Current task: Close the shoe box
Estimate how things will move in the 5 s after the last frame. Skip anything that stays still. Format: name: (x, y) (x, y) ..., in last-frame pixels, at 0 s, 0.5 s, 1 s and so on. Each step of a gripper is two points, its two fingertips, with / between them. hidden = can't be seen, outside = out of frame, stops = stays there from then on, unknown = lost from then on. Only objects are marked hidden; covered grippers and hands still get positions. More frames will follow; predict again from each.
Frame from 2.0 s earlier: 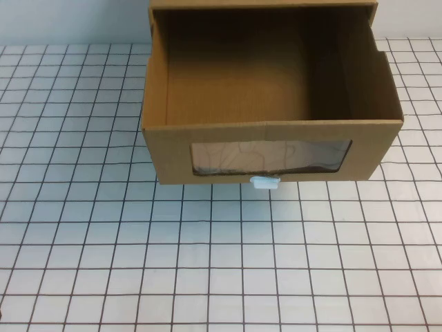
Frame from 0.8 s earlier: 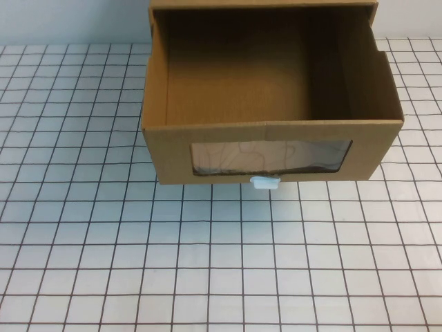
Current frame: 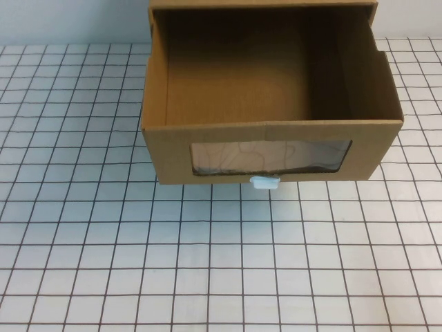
brown cardboard shoe box drawer with window: (269, 97) (269, 97) (269, 97) (269, 97) (269, 97) (269, 93) (268, 84) (267, 73) (265, 62) (264, 56) (263, 54)
robot's right gripper: outside outside outside (423, 193)/(423, 193) (333, 200)/(333, 200) (282, 174)/(282, 174) (269, 140)/(269, 140) (247, 102)/(247, 102) (241, 85)/(241, 85) (237, 73)/(237, 72) (233, 90)/(233, 90)

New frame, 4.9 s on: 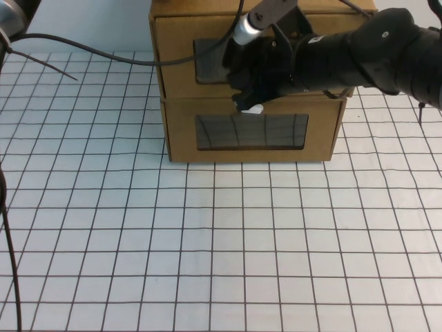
robot's left gripper: outside outside outside outside outside outside outside outside (13, 258)/(13, 258) stops
robot's right gripper: (233, 81)/(233, 81) (235, 79)/(235, 79) (247, 46)/(247, 46) (251, 56)/(251, 56) (257, 40)/(257, 40) (379, 27)/(379, 27) (403, 94)/(403, 94) (437, 169)/(437, 169) (441, 180)/(441, 180) outside outside

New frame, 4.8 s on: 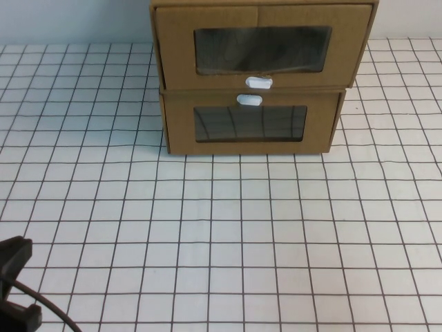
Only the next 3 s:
robot's left gripper: (13, 259)/(13, 259) (13, 259)/(13, 259) (13, 259)/(13, 259) (13, 259)/(13, 259) (2, 246)/(2, 246) outside outside

